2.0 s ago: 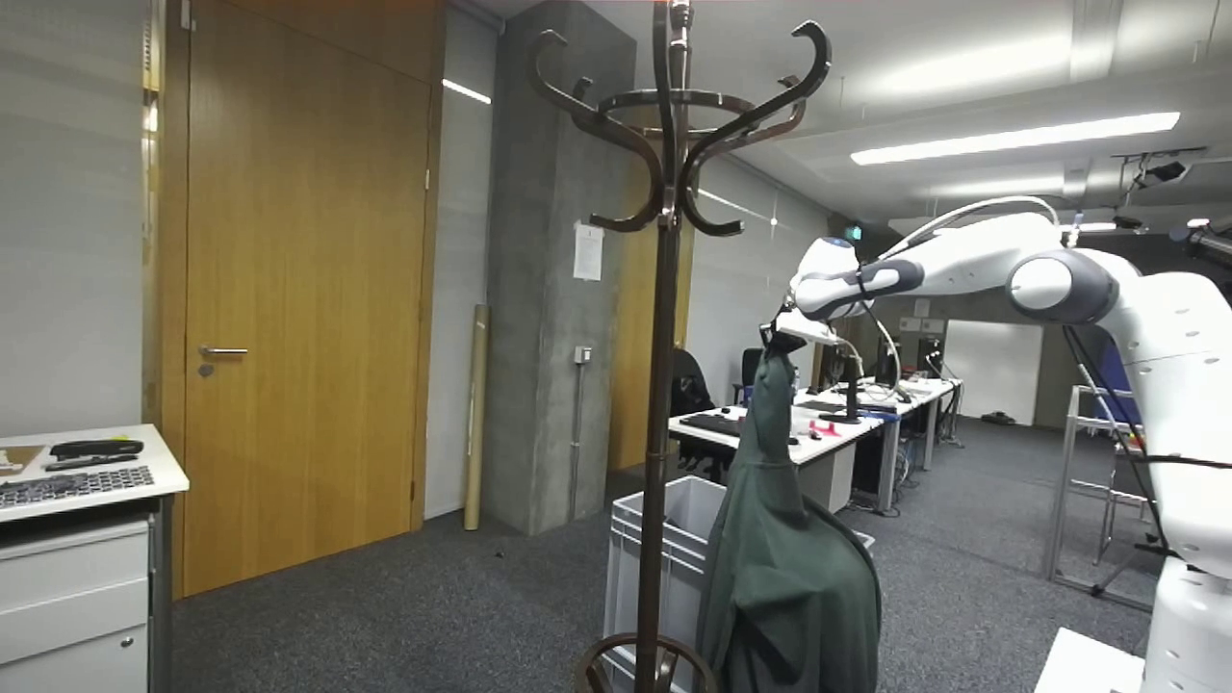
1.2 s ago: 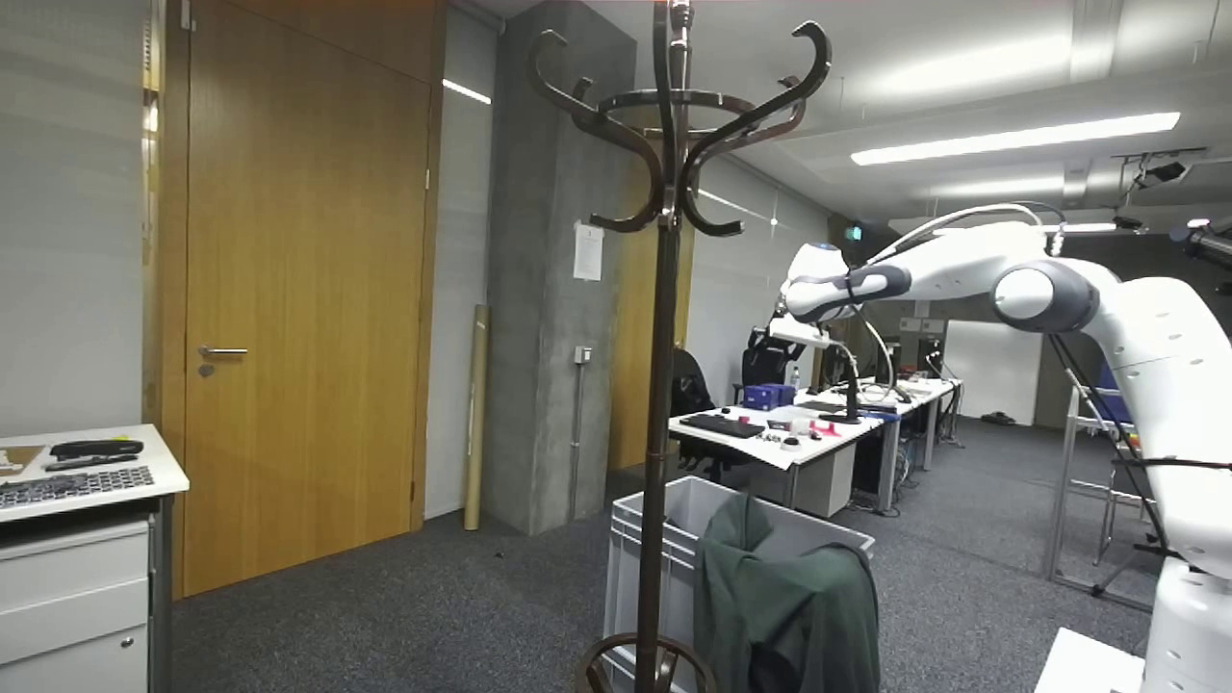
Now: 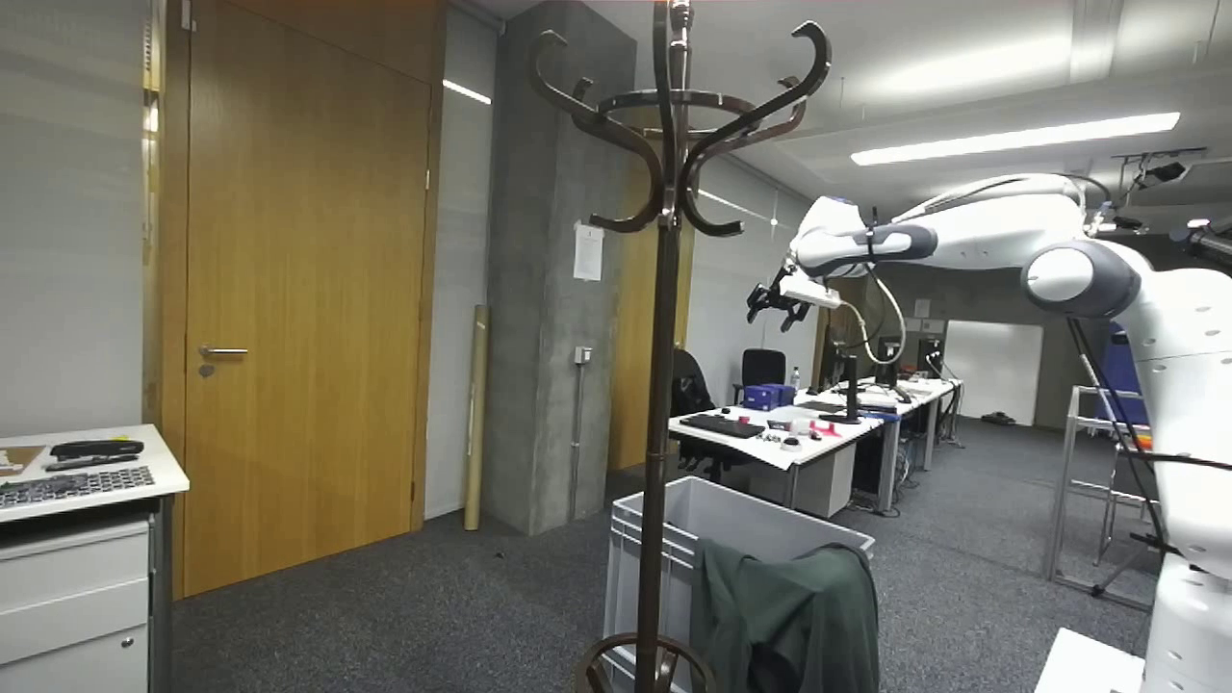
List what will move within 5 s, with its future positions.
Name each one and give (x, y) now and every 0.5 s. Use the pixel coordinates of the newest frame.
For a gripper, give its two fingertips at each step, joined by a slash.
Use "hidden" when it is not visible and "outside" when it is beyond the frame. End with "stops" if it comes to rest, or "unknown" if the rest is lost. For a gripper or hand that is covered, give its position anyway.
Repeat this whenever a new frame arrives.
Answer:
gripper: (784, 329)/(753, 322) (794, 324)/(763, 318) (818, 321)/(789, 319) (845, 325)/(820, 326) (843, 329)/(818, 329) (845, 336)/(820, 337) (869, 364)/(843, 368) (886, 402)/(864, 407) (887, 428)/(872, 433) (886, 428)/(871, 433) (899, 446)/(885, 454)

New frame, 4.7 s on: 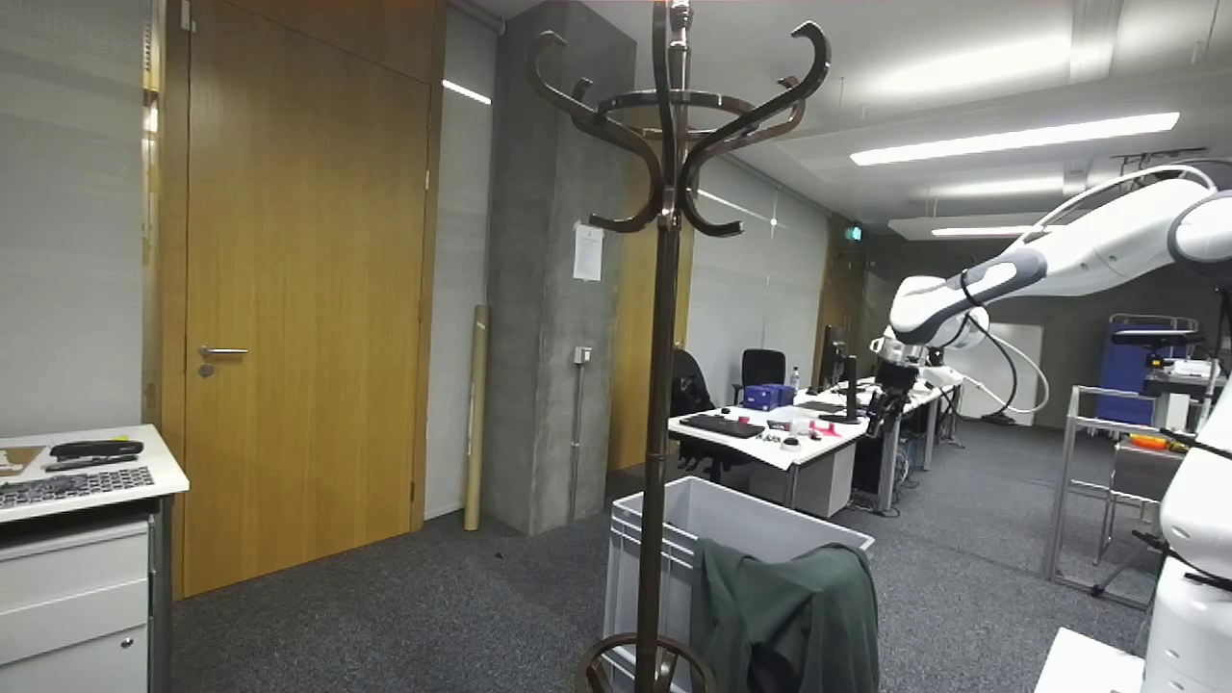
gripper: (887, 431)/(872, 436) (913, 466)/(900, 475) (916, 497)/(906, 508) (914, 505)/(904, 517) (899, 506)/(890, 520) (885, 532)/(877, 548) (880, 547)/(870, 562) (877, 553)/(868, 568) (868, 557)/(858, 574) (859, 558)/(849, 573) (850, 560)/(840, 573)

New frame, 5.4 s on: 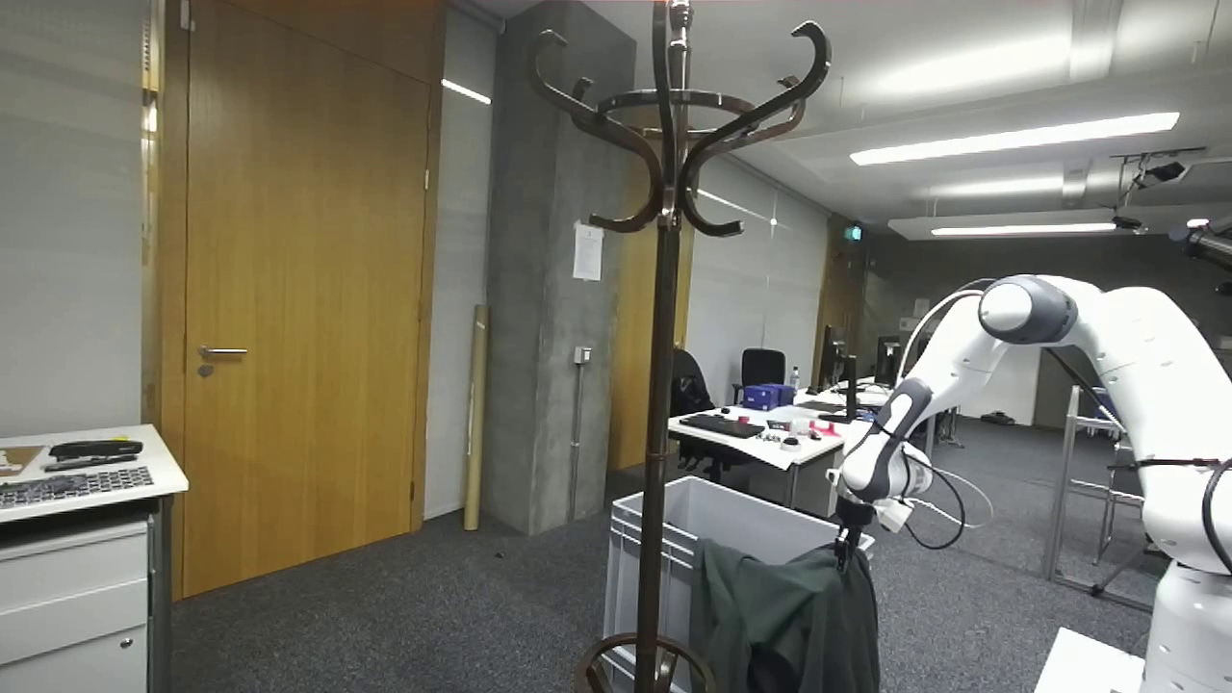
dark green jacket: (783, 622) (788, 621) (797, 612) (799, 596) (795, 579) (793, 584) (793, 613) stops
gripper: (845, 563)/(840, 569) (839, 559)/(838, 561) (825, 520)/(823, 522) (813, 474)/(811, 475) (808, 440)/(806, 441) (797, 446)/(790, 445) (800, 461)/(778, 464) (822, 496)/(798, 506) (866, 515)/(843, 528) (885, 532)/(863, 545) (884, 546)/(869, 562)

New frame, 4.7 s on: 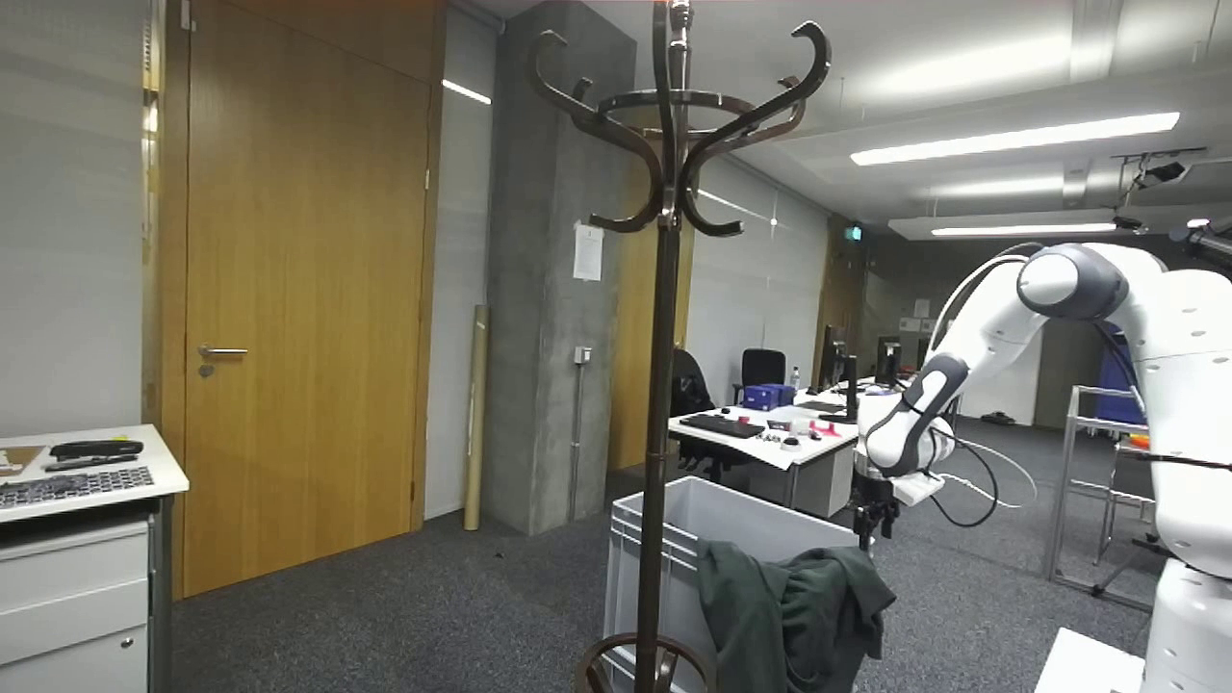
dark green jacket: (793, 618) (793, 618) (793, 618) (793, 618) (793, 618) (793, 616) (789, 604) (789, 581) (787, 568) (784, 591) (782, 604)
gripper: (885, 535)/(865, 548) (880, 552)/(867, 568) (870, 559)/(860, 576) (858, 560)/(850, 576) (854, 565)/(850, 572) (850, 557)/(848, 559) (820, 505)/(818, 506) (806, 465)/(804, 466) (808, 449)/(805, 449) (800, 457)/(787, 458) (802, 465)/(776, 469)

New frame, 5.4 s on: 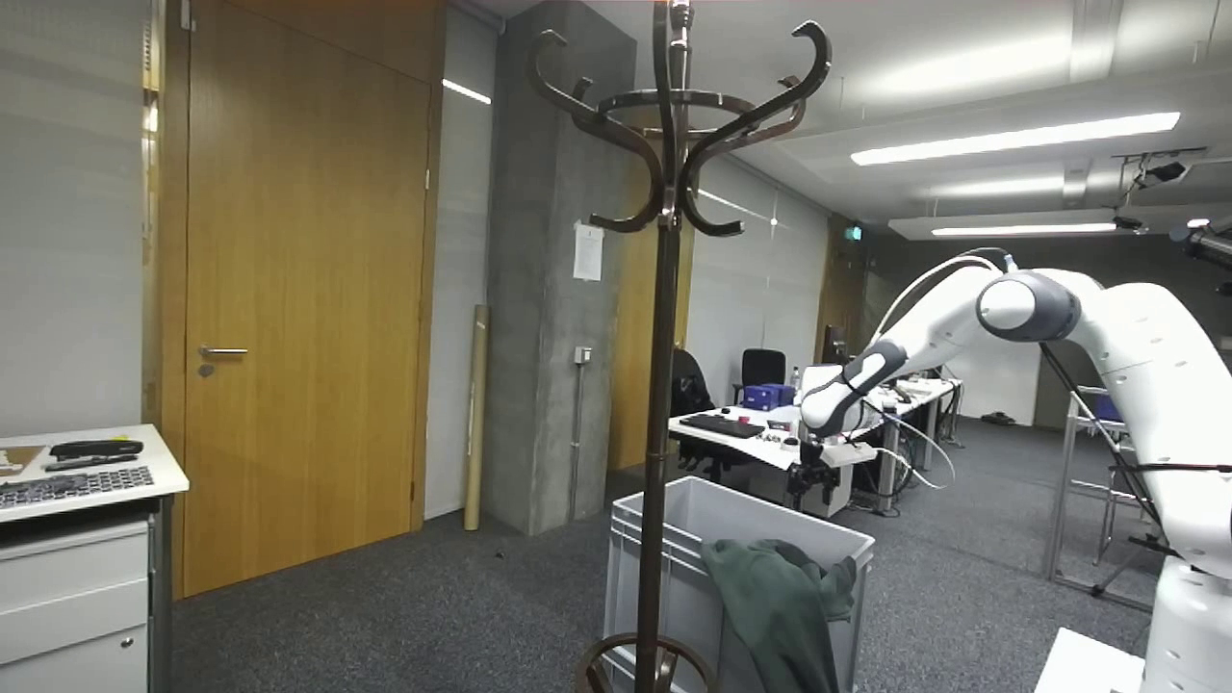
dark green jacket: (782, 604) (782, 604) (782, 604) (782, 604) (782, 605) (782, 606) (783, 604) (785, 601) (795, 572) (793, 543) (798, 560)
gripper: (826, 502)/(800, 510) (865, 534)/(837, 541) (873, 557)/(841, 562) (858, 563)/(826, 568) (838, 569)/(809, 578) (828, 572)/(807, 583) (813, 580)/(807, 584) (813, 566)/(811, 567) (817, 511)/(814, 511) (805, 461)/(802, 460) (796, 445)/(792, 444)

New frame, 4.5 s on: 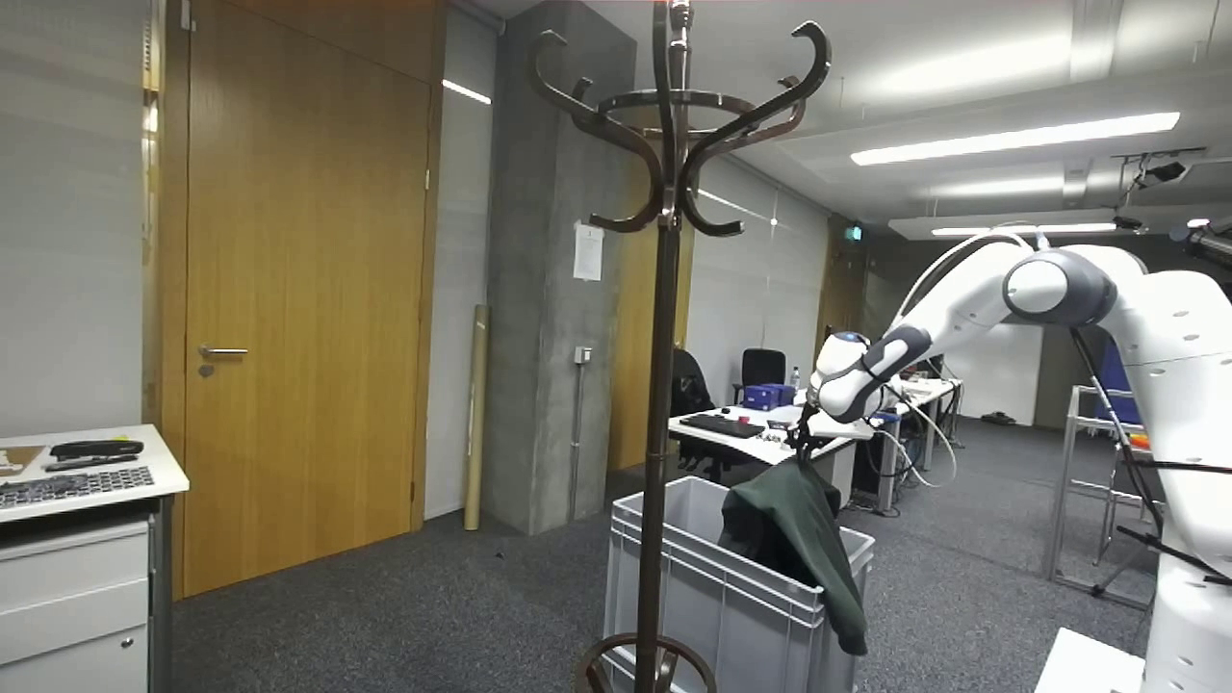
dark green jacket: (793, 541) (798, 561) (803, 581) (807, 595) stops
gripper: (805, 458)/(802, 458) (795, 444)/(792, 444) (796, 449)/(775, 447) (810, 508)/(778, 511) (843, 530)/(814, 542) (866, 536)/(851, 560) (855, 535)/(856, 562) (841, 540)/(858, 566) (826, 547)/(854, 570) (828, 559)/(844, 568) (837, 563)/(842, 566)

